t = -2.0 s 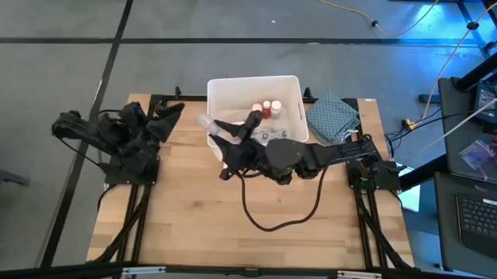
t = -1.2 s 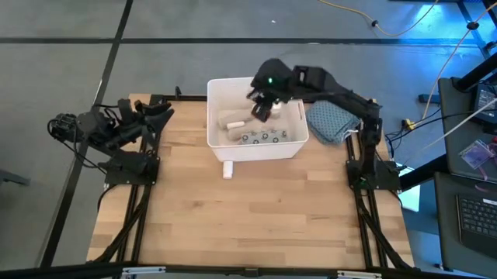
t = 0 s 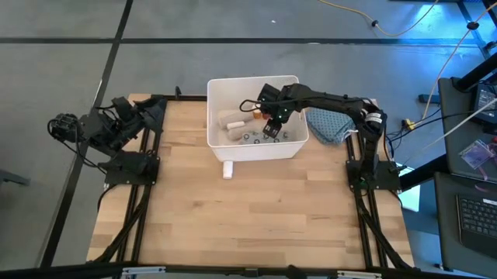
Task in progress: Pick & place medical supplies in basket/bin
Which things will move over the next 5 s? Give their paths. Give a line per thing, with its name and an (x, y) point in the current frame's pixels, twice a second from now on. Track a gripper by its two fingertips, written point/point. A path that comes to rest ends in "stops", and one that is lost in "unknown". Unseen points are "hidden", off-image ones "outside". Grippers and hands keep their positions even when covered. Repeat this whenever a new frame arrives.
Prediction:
robot's left gripper: (162, 96)/(168, 99) (162, 96)/(168, 99) (162, 96)/(168, 100) (162, 96)/(168, 99) (162, 96)/(168, 100) (162, 96)/(168, 99) (168, 101)/(173, 106) (185, 130)/(187, 139) (201, 154)/(201, 162) (205, 159)/(206, 166) (204, 161)/(205, 168)
robot's right gripper: (273, 128)/(276, 123) (270, 125)/(274, 121) (262, 125)/(265, 120) (262, 131)/(265, 126) (264, 132)/(266, 127) (262, 134)/(266, 127) (252, 121)/(257, 112) (231, 131)/(239, 120) (230, 181)/(241, 169) (227, 193)/(238, 181) (224, 182)/(239, 170)

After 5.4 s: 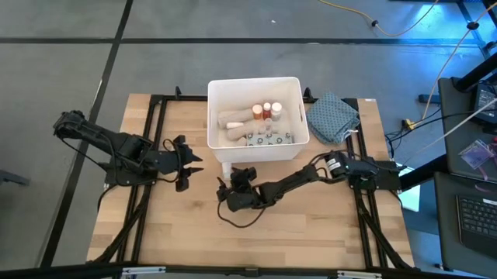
small white bottle: (228, 170) (226, 172) (226, 172) (223, 177) (220, 181) (221, 179) (224, 175) (222, 181) (220, 185) (220, 186) (217, 181)
robot's left gripper: (203, 161)/(203, 168) (202, 161)/(203, 168) (202, 161)/(202, 168) (202, 161)/(202, 168) (201, 161)/(202, 168) (194, 152)/(195, 159) (204, 170)/(200, 183) (216, 179)/(212, 193) (217, 186)/(212, 199) (220, 182)/(216, 195) (220, 184)/(216, 193)
robot's right gripper: (218, 177)/(232, 169) (223, 178)/(235, 170) (224, 177)/(236, 170) (225, 179)/(231, 174) (216, 194)/(220, 187) (228, 180)/(232, 172) (232, 181)/(235, 173) (223, 190)/(226, 181) (226, 194)/(228, 185) stops

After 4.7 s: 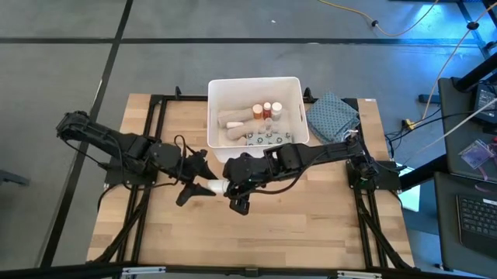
small white bottle: (220, 186) (215, 178) (210, 170) (210, 172) (210, 174) (236, 136) (260, 111) hidden hidden hidden hidden
robot's left gripper: (220, 183)/(216, 194) (218, 180)/(215, 190) (212, 169)/(207, 179) (212, 169)/(207, 179) (212, 170)/(205, 183) (195, 138)/(196, 149) (184, 107)/(190, 114) (177, 96)/(185, 100) stops
robot's right gripper: (225, 195)/(228, 186) (223, 187)/(227, 174) (207, 182)/(210, 165) (206, 180)/(208, 166) (206, 179)/(209, 168) (225, 150)/(230, 142) (260, 111)/(264, 104) (256, 120)/(260, 114) (248, 122)/(252, 117) (251, 124)/(255, 119) (250, 129)/(255, 122)

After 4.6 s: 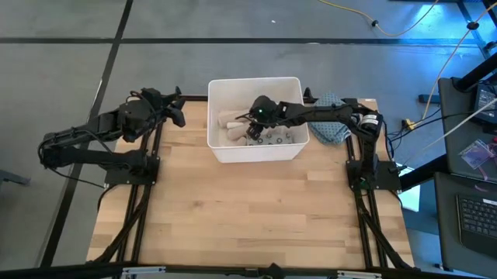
robot's left gripper: (178, 95)/(185, 98) (180, 97)/(188, 101) (187, 105)/(193, 110) (182, 113)/(184, 120) (175, 121)/(176, 127) (187, 128)/(188, 135) (196, 139)/(196, 146) stops
robot's right gripper: (251, 124)/(255, 119) (250, 130)/(256, 122) (248, 119)/(256, 110) (277, 147)/(279, 133) (307, 167)/(303, 151) (318, 171)/(313, 155) (320, 175)/(314, 160) (318, 175)/(313, 160) stops

